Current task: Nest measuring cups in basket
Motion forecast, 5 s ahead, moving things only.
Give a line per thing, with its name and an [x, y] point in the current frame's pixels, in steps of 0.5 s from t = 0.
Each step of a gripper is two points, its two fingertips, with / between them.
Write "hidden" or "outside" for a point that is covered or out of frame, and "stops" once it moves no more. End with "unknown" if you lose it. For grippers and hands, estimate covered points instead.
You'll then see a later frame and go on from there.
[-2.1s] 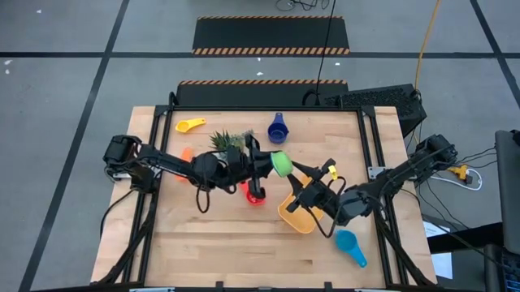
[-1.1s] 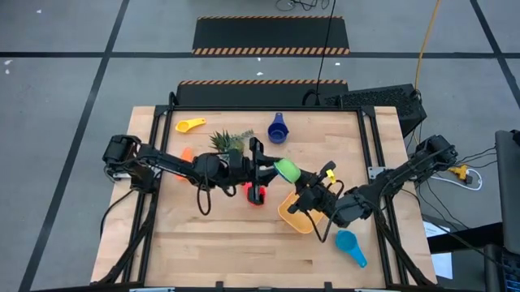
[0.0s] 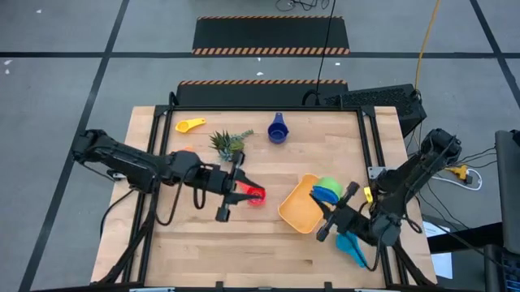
green measuring cup: [327, 191] [301, 190] [318, 236] [340, 245] [349, 245] [347, 246] [347, 243] stops
blue measuring cup: [326, 195] [301, 195] [318, 237] [338, 245] [347, 245] [345, 246] [347, 243] stops
robot's right gripper: [312, 190]/[312, 190] [302, 208]/[302, 208] [333, 256]/[333, 256] [352, 269]/[352, 269] [360, 269]/[360, 269] [357, 270]/[357, 270] [355, 271]/[355, 268] [355, 271]/[356, 267] [359, 275]/[360, 273] [360, 272]/[363, 270] [361, 268]/[364, 264]

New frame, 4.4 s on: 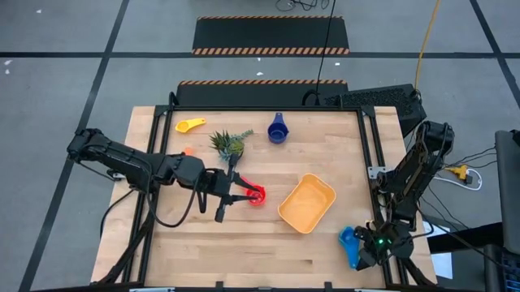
robot's right gripper: [358, 272]/[361, 269] [361, 270]/[364, 267] [361, 265]/[364, 261] [357, 265]/[360, 261] [360, 261]/[362, 257] [362, 237]/[364, 233] [353, 228]/[355, 223] [359, 224]/[361, 219] [346, 232]/[347, 226] [352, 222]/[354, 217] [349, 234]/[357, 224]

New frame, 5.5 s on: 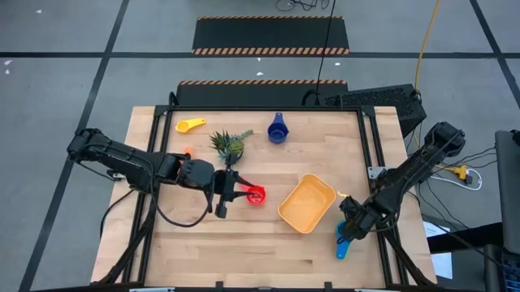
green measuring cup: [345, 238] [349, 234] hidden hidden hidden hidden [255, 173] [257, 188] [257, 186] [255, 188] [250, 193]
blue measuring cup: [344, 238] [349, 234] [349, 212] hidden hidden hidden [257, 170] [258, 185] [258, 183] [256, 185] [251, 190]
teal measuring cup: [345, 238] [349, 234] [348, 211] [296, 186] [280, 165] [260, 167] [255, 173] [257, 189] [257, 187] [255, 189] [250, 194]
robot's left gripper: [255, 186]/[254, 193] [254, 186]/[253, 192] [254, 185]/[254, 192] [251, 201]/[249, 207] [238, 203]/[237, 209] [228, 206]/[228, 212] [222, 209]/[222, 216] [223, 209]/[224, 215] [223, 209]/[224, 215] [224, 195]/[225, 202] [224, 177]/[224, 182]
robot's right gripper: [349, 231]/[354, 226] [351, 221]/[352, 220] [352, 197]/[352, 197] [296, 176]/[296, 175] [275, 160]/[275, 159] [254, 166]/[254, 166] [246, 182]/[246, 182] [250, 197]/[250, 198] [249, 193]/[248, 194] [248, 194]/[247, 194] [245, 201]/[245, 201]

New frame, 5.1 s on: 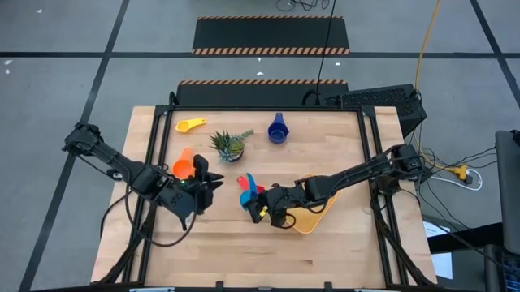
green measuring cup: [249, 194] [248, 201] [246, 202] [246, 201] [247, 200] [248, 198] [249, 196] [248, 190] [248, 183] [251, 180] [252, 180]
blue measuring cup: [250, 191] [249, 199] [247, 200] [247, 199] [248, 197] [248, 195] [248, 193] [248, 187] [247, 180] [250, 177] [252, 177]
teal measuring cup: [249, 195] [248, 202] [246, 203] [246, 202] [247, 201] [248, 199] [249, 197] [248, 192] [248, 185] [251, 182] [252, 181]
robot's left gripper: [225, 176]/[224, 181] [233, 172]/[228, 186] [246, 180]/[239, 192] [250, 185]/[246, 193] [248, 189]/[247, 190] [248, 182]/[248, 183] [248, 182]/[248, 183] [244, 185]/[243, 187] [242, 170]/[242, 172] [244, 166]/[244, 167] [247, 168]/[247, 169]
robot's right gripper: [245, 203]/[245, 203] [245, 210]/[245, 210] [243, 211]/[243, 211] [243, 211]/[243, 212] [243, 211]/[242, 212] [242, 203]/[239, 203] [244, 191]/[240, 190] [245, 174]/[242, 172] [267, 133]/[267, 129] [300, 115]/[306, 109] [298, 144]/[301, 133]

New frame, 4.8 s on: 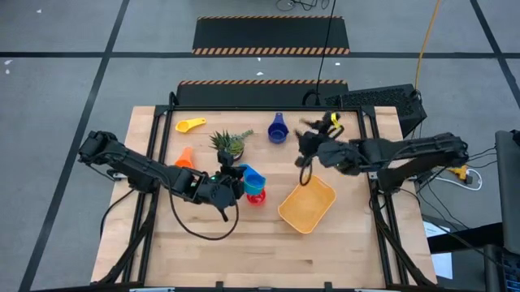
green measuring cup: [253, 180] [252, 179] [254, 182] [256, 184] [255, 186] [254, 187] [254, 190] [249, 195] stops
blue measuring cup: [253, 177] [252, 176] [253, 179] [255, 182] [255, 184] [253, 185] [253, 188] [249, 193] stops
teal measuring cup: [253, 182] [252, 181] [254, 183] [256, 186] [255, 188] [254, 188] [254, 191] [249, 195] stops
robot's left gripper: [247, 168]/[247, 169] [247, 166]/[247, 168] [249, 164]/[249, 165] [249, 173]/[249, 175] [248, 179]/[248, 180] [247, 177]/[248, 180] [246, 180]/[247, 185] [241, 183]/[240, 189] [234, 186]/[233, 192] [240, 194]/[237, 200] [237, 188]/[235, 194]
robot's right gripper: [296, 126]/[302, 117] [322, 161]/[326, 153] [342, 175]/[346, 167] [349, 177]/[354, 170] [349, 176]/[354, 169] [347, 177]/[352, 170] [347, 177]/[352, 170] [347, 177]/[352, 170] [347, 177]/[352, 170] [345, 177]/[350, 170] [321, 172]/[324, 164]

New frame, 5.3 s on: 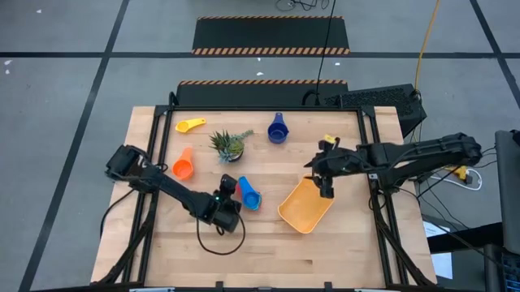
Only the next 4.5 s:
robot's left gripper: [236, 183]/[233, 189] [227, 174]/[224, 181] [214, 170]/[211, 177] [236, 178]/[231, 186] [247, 173]/[237, 189] [249, 177]/[237, 194] [249, 178]/[237, 194] [250, 180]/[237, 196] [250, 182]/[238, 196] [244, 188]/[239, 194]
robot's right gripper: [304, 177]/[304, 167] [304, 179]/[304, 169] [305, 180]/[305, 171] [305, 180]/[306, 171] [307, 186]/[307, 177] stops

